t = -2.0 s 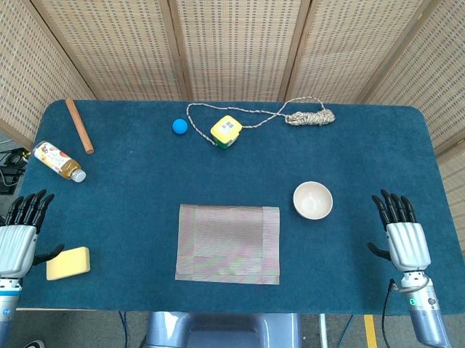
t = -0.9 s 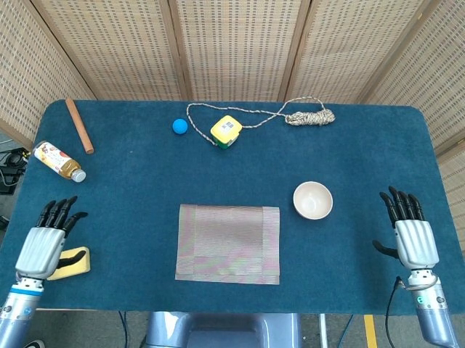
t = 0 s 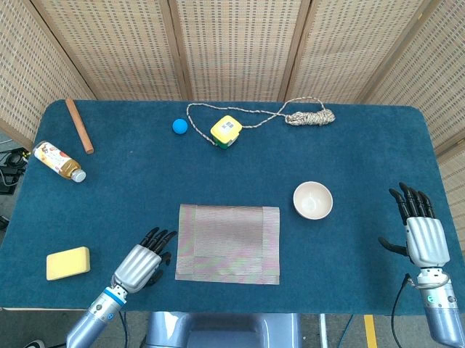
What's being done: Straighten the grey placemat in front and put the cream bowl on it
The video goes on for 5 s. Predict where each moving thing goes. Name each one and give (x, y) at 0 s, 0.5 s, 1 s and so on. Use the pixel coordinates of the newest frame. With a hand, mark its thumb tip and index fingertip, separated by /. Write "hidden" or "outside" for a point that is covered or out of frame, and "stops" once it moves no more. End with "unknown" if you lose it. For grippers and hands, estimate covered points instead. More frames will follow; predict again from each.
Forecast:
grey placemat: (228, 244) (228, 244) (228, 244) (229, 244) (229, 243) (228, 242) (226, 238) (224, 231) (224, 225) (224, 218) (229, 212)
left robot hand: (161, 272)/(168, 264) (169, 272)/(175, 265) (176, 273)/(180, 268) (179, 272)/(182, 269) (180, 271)/(183, 268) (177, 256)/(180, 252) (173, 215)/(176, 210) (172, 175)/(174, 169) (173, 146)/(174, 140) (167, 152)/(169, 131) (169, 163)/(169, 130)
right robot hand: (379, 238)/(389, 189) (378, 239)/(389, 190) (378, 239)/(390, 189) (378, 239)/(389, 190) (377, 240)/(389, 190) (381, 238)/(394, 189) (385, 235)/(400, 186) stops

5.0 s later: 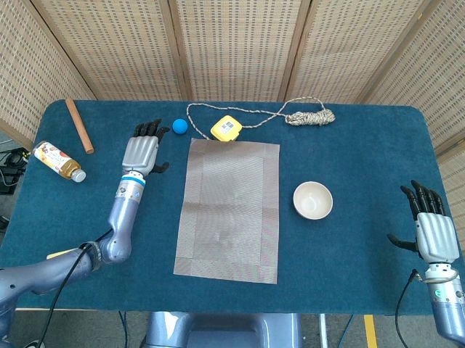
cream bowl: (313, 200) (313, 200) (313, 200) (313, 200) (313, 200) (313, 200) (312, 198) (307, 194) (304, 182) (313, 162) (349, 154)
left robot hand: (169, 163)/(169, 130) (118, 204)/(115, 158) (80, 242)/(76, 192) (70, 250)/(63, 199) (69, 250)/(61, 198) (66, 247)/(57, 195) (65, 246)/(55, 194) (65, 245)/(55, 193) (65, 244)/(54, 193) (65, 244)/(54, 192) (68, 245)/(59, 194)
right robot hand: (388, 235)/(401, 186) (380, 240)/(389, 192) (371, 248)/(375, 201) (353, 257)/(350, 219) (330, 242)/(327, 217) (316, 230)/(314, 210) (312, 220)/(314, 212) (303, 214)/(306, 205) (301, 201)/(303, 192) (309, 181)/(311, 171) (338, 169)/(342, 156)

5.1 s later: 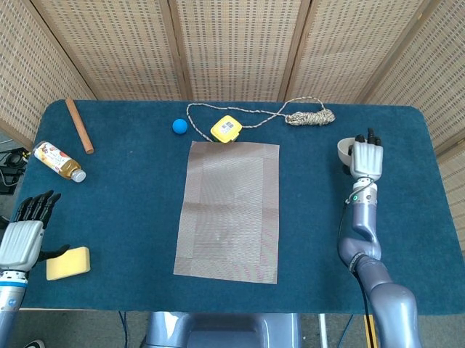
cream bowl: (357, 153) (376, 164) (382, 172) (382, 178) stops
left robot hand: (69, 246)/(60, 194) (73, 246)/(65, 195) (74, 247)/(68, 196) (74, 248)/(67, 196) (72, 248)/(65, 196) (68, 246)/(58, 194) (62, 245)/(51, 192) stops
right robot hand: (344, 167)/(349, 154) (358, 174)/(366, 158) (366, 182)/(373, 166) (364, 188)/(371, 162) (350, 199)/(356, 154) (317, 237)/(315, 191) (281, 281)/(269, 235) (272, 291)/(261, 244) (268, 291)/(260, 243) (266, 282)/(259, 239) (266, 278)/(260, 238)

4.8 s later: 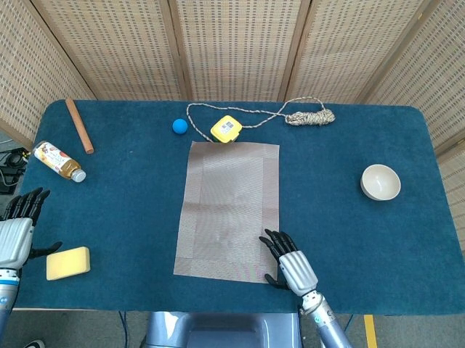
grey placemat: (229, 213) (229, 213) (229, 213) (229, 211) (229, 210) (229, 210) (229, 210) (246, 211) (272, 208) (283, 207) (284, 207)
left robot hand: (61, 243)/(49, 191) (61, 243)/(49, 191) (61, 244)/(50, 191) (62, 244)/(50, 192) (62, 244)/(51, 193) (63, 244)/(52, 193) (63, 244)/(52, 193) (65, 245)/(54, 193) (68, 247)/(60, 195) (77, 245)/(72, 194) (102, 233)/(106, 184)
right robot hand: (265, 275)/(259, 237) (267, 282)/(262, 239) (268, 286)/(263, 239) (265, 271)/(261, 232) (263, 265)/(262, 246) (267, 269)/(265, 258) (273, 273)/(269, 262) (306, 252)/(305, 242) (347, 220)/(347, 211) (368, 217)/(371, 188) (380, 233)/(391, 184)

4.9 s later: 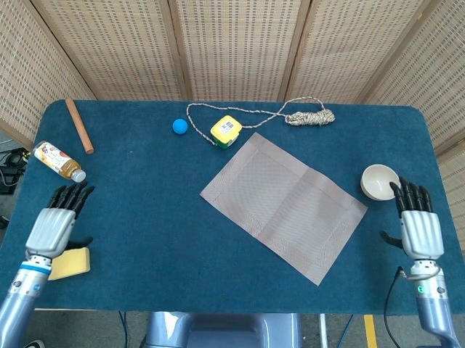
grey placemat: (284, 207) (284, 207) (284, 207) (284, 207) (284, 207) (285, 207) (283, 208) (268, 216) (247, 230) (236, 243) (236, 250)
left robot hand: (92, 238)/(94, 187) (141, 214)/(154, 172) (174, 203)/(194, 166) (192, 201)/(213, 167) (208, 197)/(225, 173) (223, 193)/(233, 181) (221, 194)/(230, 184) (202, 203)/(210, 195) (176, 237)/(180, 235) (166, 273)/(172, 268) (170, 290)/(177, 284)
right robot hand: (380, 232)/(390, 183) (382, 238)/(394, 187) (384, 238)/(398, 187) (387, 236)/(403, 185) (388, 234)/(405, 183) (387, 235)/(405, 183) (385, 235)/(402, 185) (383, 237)/(398, 187) (381, 239)/(396, 188) (379, 240)/(394, 190) (378, 241)/(391, 191)

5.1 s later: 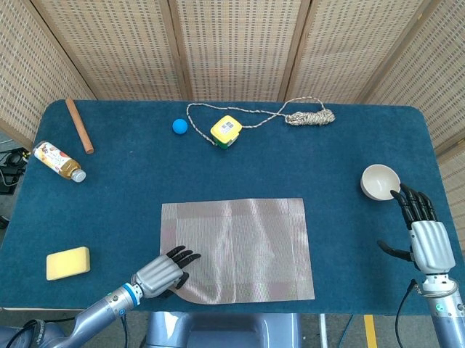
cream bowl: (381, 182) (381, 182) (381, 182) (381, 182) (381, 182) (381, 182) (380, 182) (374, 182) (365, 183) (340, 196) (299, 227)
left robot hand: (171, 292)/(178, 287) (160, 296)/(197, 258) (136, 268)/(152, 221) (110, 251)/(116, 203) (94, 240)/(93, 190) (93, 239)/(92, 189) (95, 240)/(93, 190) (96, 239)/(95, 190) (97, 240)/(96, 191) (95, 241)/(93, 190) (93, 239)/(91, 189)
right robot hand: (378, 241)/(391, 191) (376, 242)/(389, 192) (378, 240)/(390, 190) (381, 220)/(390, 174) (384, 208)/(389, 169) (383, 209)/(389, 179) (379, 208)/(384, 186) (376, 205)/(380, 192) (366, 205)/(369, 198) (341, 219)/(343, 212) (307, 252)/(307, 243)

